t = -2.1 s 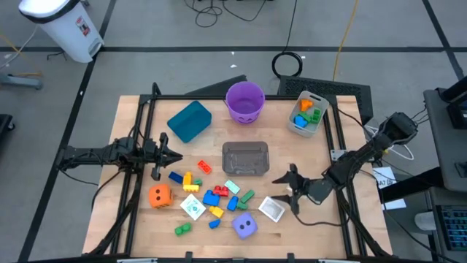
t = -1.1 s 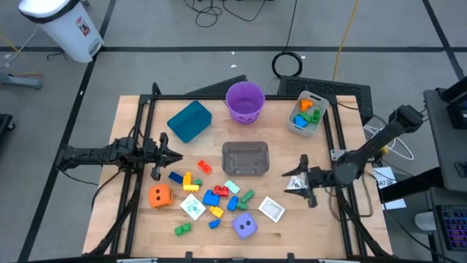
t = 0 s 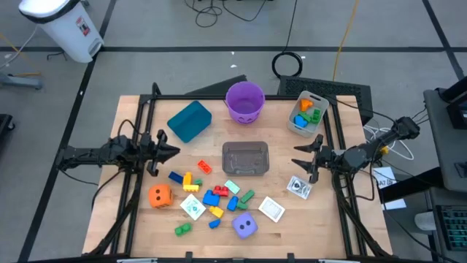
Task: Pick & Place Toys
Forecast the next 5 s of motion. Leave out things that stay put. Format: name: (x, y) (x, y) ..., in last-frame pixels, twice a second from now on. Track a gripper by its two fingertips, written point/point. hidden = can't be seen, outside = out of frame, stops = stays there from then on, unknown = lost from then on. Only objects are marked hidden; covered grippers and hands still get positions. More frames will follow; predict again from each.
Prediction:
dark blue toy brick: (176, 178) hidden hidden hidden hidden hidden (242, 145) (262, 145) (262, 147) (263, 150) (263, 152)
robot's left gripper: (180, 149)/(180, 151) (186, 143)/(185, 153) (175, 170)/(175, 183) (175, 171)/(174, 183) (178, 173)/(177, 180) (191, 162)/(190, 169) (244, 141)/(246, 149) (264, 141)/(265, 149) (265, 149)/(266, 157) stops
robot's right gripper: (292, 159)/(294, 149) (292, 159)/(294, 149) (292, 159)/(294, 149) (292, 159)/(294, 149) (292, 159)/(294, 149) (292, 159)/(294, 149) (291, 156)/(294, 146) (283, 155)/(286, 141) (269, 159)/(269, 144) (261, 164)/(260, 147) (259, 166)/(257, 152)

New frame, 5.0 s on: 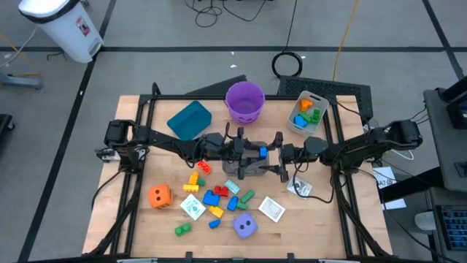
dark blue toy brick: (263, 152) (263, 153) (278, 135) (297, 113) (300, 112) (300, 117) stops
red-orange toy brick: (204, 167) (204, 167) (204, 167) (204, 167) (204, 167) (204, 167) hidden hidden hidden hidden (241, 147)
robot's left gripper: (265, 149)/(265, 157) (265, 149)/(265, 157) (256, 138)/(259, 154) (249, 138)/(254, 152) (247, 139)/(253, 152) (216, 142)/(223, 155) (200, 155)/(202, 169) (203, 156)/(203, 169) (202, 161)/(202, 168) (213, 156)/(213, 161) (244, 145)/(246, 151)
robot's right gripper: (259, 166)/(257, 152) (258, 160)/(258, 155) (259, 152)/(259, 146) (293, 113)/(297, 110) (302, 114)/(310, 111) (295, 118)/(307, 111) (287, 122)/(297, 113) (286, 123)/(296, 114) (286, 123)/(296, 114) (286, 123)/(295, 115) (280, 136)/(284, 124)

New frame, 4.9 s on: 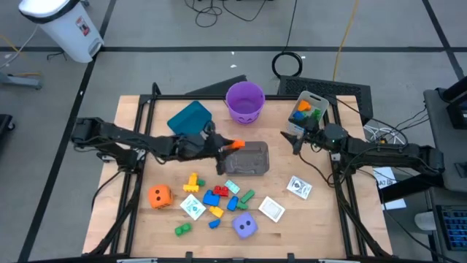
red-orange toy brick: (236, 145) (251, 153) (254, 157) (254, 158) (254, 158) (257, 159) hidden hidden hidden (314, 111) (314, 111)
robot's left gripper: (239, 143)/(241, 148) (255, 153)/(256, 158) (256, 156)/(257, 162) (256, 157)/(257, 163) (256, 157)/(256, 163) (253, 155)/(254, 165) (248, 153)/(248, 166) (248, 153)/(248, 165) (248, 153)/(248, 165) (232, 159)/(232, 171) (195, 176)/(196, 188)
robot's right gripper: (281, 132)/(287, 121) (276, 153)/(275, 138) (257, 164)/(256, 149) (252, 165)/(251, 152) (252, 161)/(251, 156) (253, 160)/(252, 156) (270, 136)/(272, 132) (297, 114)/(299, 112) (305, 112)/(311, 110) (293, 118)/(302, 111) (290, 120)/(298, 113)

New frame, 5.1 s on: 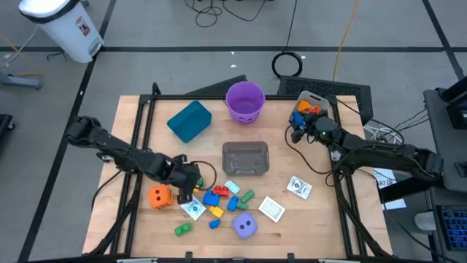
long yellow toy brick: (191, 188) hidden hidden hidden (230, 183) (246, 172) (264, 161) (265, 161) (264, 159) (270, 148) (285, 127)
robot's left gripper: (193, 176)/(194, 188) (185, 180)/(187, 191) (186, 181)/(188, 192) (186, 185)/(186, 189) (200, 187)/(201, 192) (255, 174)/(256, 180) (264, 161)/(265, 167) (264, 161)/(265, 167) (263, 159)/(264, 164) (254, 150)/(255, 160) (232, 137)/(234, 145)
robot's right gripper: (290, 120)/(298, 113) (288, 122)/(296, 115) (288, 122)/(296, 115) (288, 122)/(296, 115) (287, 122)/(295, 115) (278, 139)/(279, 129) (276, 159)/(274, 146) (263, 165)/(261, 151) (262, 161)/(261, 156) (265, 153)/(265, 149) (279, 129)/(280, 126)

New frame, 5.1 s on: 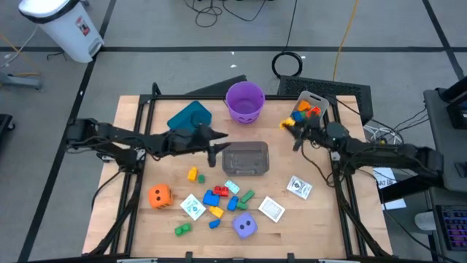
long yellow toy brick: (287, 123) (307, 113) hidden (306, 126) (306, 126) (306, 126) (306, 126) (306, 126) (306, 126) (306, 126) hidden
yellow toy brick: (193, 174) (193, 174) (193, 174) (193, 174) hidden hidden hidden hidden hidden (216, 162) (238, 159)
robot's left gripper: (228, 135)/(231, 143) (227, 134)/(230, 142) (227, 135)/(230, 143) (223, 158)/(224, 165) (196, 165)/(201, 172) (185, 168)/(192, 173) (186, 168)/(196, 175) (184, 171)/(194, 179) (190, 176)/(193, 180) (215, 163)/(217, 169) (248, 159)/(249, 166)
robot's right gripper: (285, 121)/(286, 119) (303, 111)/(308, 109) (292, 116)/(301, 109) (284, 126)/(290, 117) (284, 126)/(289, 117) (284, 126)/(289, 118) (284, 126)/(289, 118) (284, 126)/(289, 118) (284, 126)/(289, 118) (282, 130)/(287, 120) (276, 145)/(278, 133)

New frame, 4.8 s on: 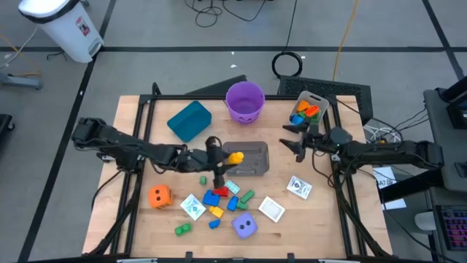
yellow toy brick: (234, 159) (243, 159) (251, 160) (251, 160) (252, 159) (263, 149) (283, 123) (301, 110) stops
robot's left gripper: (237, 156)/(238, 164) (252, 159)/(253, 167) (252, 159)/(253, 166) (252, 159)/(253, 166) (252, 159)/(253, 167) (251, 161)/(252, 168) (251, 160)/(252, 167) (251, 160)/(252, 167) (251, 159)/(252, 167) (251, 159)/(252, 167) (220, 162)/(222, 168)
robot's right gripper: (280, 139)/(282, 128) (265, 155)/(265, 139) (252, 169)/(250, 151) (251, 165)/(250, 156) (251, 162)/(251, 156) (261, 151)/(261, 146) (280, 126)/(283, 122) (302, 108)/(306, 107) (303, 108)/(313, 105) (283, 123)/(287, 115) (279, 144)/(278, 132)

